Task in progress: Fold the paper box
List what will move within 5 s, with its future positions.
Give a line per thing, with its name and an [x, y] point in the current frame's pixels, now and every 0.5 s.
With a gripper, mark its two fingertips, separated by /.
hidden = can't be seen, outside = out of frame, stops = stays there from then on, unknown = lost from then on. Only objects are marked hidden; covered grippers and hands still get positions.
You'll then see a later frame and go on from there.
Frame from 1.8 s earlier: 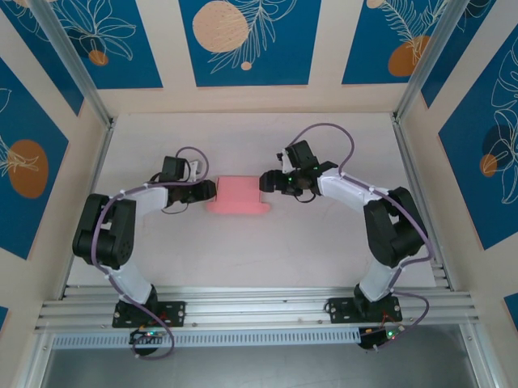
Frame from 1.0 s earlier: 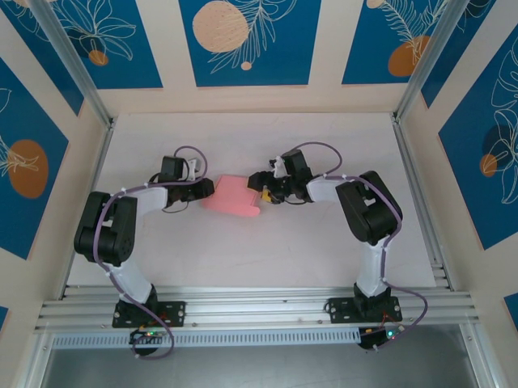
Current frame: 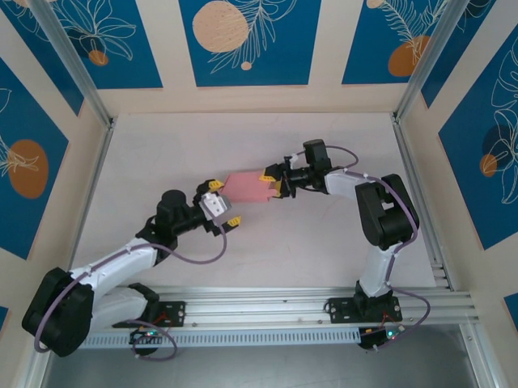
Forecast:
pink paper box: [248, 187] [249, 192] [250, 197] [250, 205] [248, 216] stops
robot's left gripper: [225, 187]/[239, 215] [232, 188]/[240, 209] [235, 195]/[238, 208] [240, 207]/[241, 218] [242, 207]/[243, 223] [243, 202]/[244, 223] [244, 187]/[246, 214] [206, 185]/[214, 200] [199, 176]/[216, 190] [197, 189]/[215, 196] [210, 197]/[217, 206]
robot's right gripper: [259, 179]/[263, 189] [255, 186]/[260, 196] [257, 184]/[265, 201] [286, 176]/[295, 193] [285, 179]/[296, 187] [278, 191]/[288, 193] [280, 202]/[294, 198] [278, 209]/[292, 203] stops

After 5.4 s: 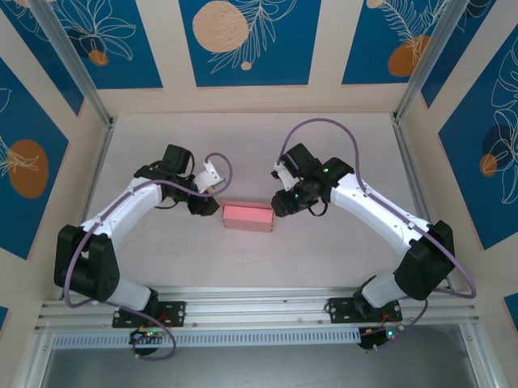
pink paper box: [248, 217] [248, 217] [248, 217] [248, 215] [247, 211] [250, 206] [251, 209] [248, 211] [244, 211] [243, 201] [241, 196]
robot's left gripper: [213, 198]/[219, 207] [216, 197]/[220, 205] [217, 200]/[221, 206] [218, 202]/[220, 205] [221, 200]/[221, 200] [225, 196]/[225, 196] [225, 199]/[225, 199] [226, 201]/[226, 201] [220, 196]/[233, 201] [204, 192]/[215, 197] [225, 236]/[225, 236]
robot's right gripper: [278, 209]/[288, 205] [276, 210]/[287, 205] [275, 210]/[284, 205] [276, 208]/[282, 205] [276, 206]/[279, 205] [276, 202]/[277, 202] [274, 197]/[274, 197] [274, 200]/[274, 200] [272, 201]/[273, 201] stops

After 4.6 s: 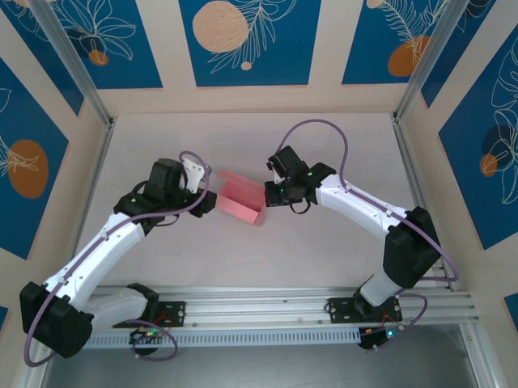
pink paper box: [242, 199] [241, 195] [240, 192] [239, 188] [237, 185] [232, 182] [228, 178] [225, 178] [224, 179] [223, 176] [225, 174]
robot's left gripper: [210, 196]/[216, 198] [226, 233]/[226, 233] [241, 208]/[241, 208] [247, 205]/[247, 205] [249, 202]/[249, 202] [251, 199]/[251, 199] [251, 199]/[251, 199] [251, 195]/[251, 195] [226, 176]/[228, 177] [191, 174]/[203, 175] [195, 166]/[209, 168]
robot's right gripper: [270, 198]/[270, 198] [268, 201]/[269, 201] [263, 199]/[263, 199] [257, 195]/[258, 195] [256, 190]/[256, 190] [254, 185]/[255, 185] [250, 183]/[250, 183] [244, 181]/[245, 181] stops

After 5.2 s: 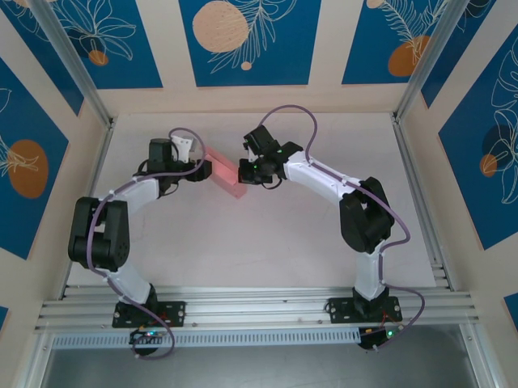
pink paper box: [226, 173] [226, 174] [226, 174] [227, 175] [229, 179] stops
robot's left gripper: [195, 163]/[210, 165] [196, 151]/[211, 154] [205, 161]/[213, 161] [206, 166]/[213, 165] [208, 175]/[216, 174] [207, 177]/[214, 175] [207, 177]/[214, 175] [207, 177]/[214, 175] [201, 180]/[216, 177] [188, 172]/[207, 174] [193, 158]/[204, 164]
robot's right gripper: [242, 179]/[242, 179] [242, 179]/[242, 179] [243, 179]/[243, 179] [248, 177]/[249, 177] [252, 174]/[252, 175] [252, 175]/[252, 175] [252, 176]/[253, 176] stops

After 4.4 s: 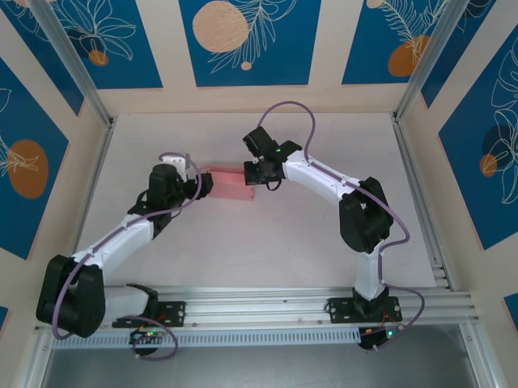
robot's left gripper: [189, 177]/[209, 176] [190, 156]/[202, 162] [198, 163]/[206, 169] [200, 166]/[204, 168] [201, 166]/[207, 169] [200, 167]/[207, 171] [204, 165]/[206, 166] [203, 166]/[211, 170] [199, 162]/[206, 169] [205, 165]/[206, 166] [208, 165]/[208, 165]

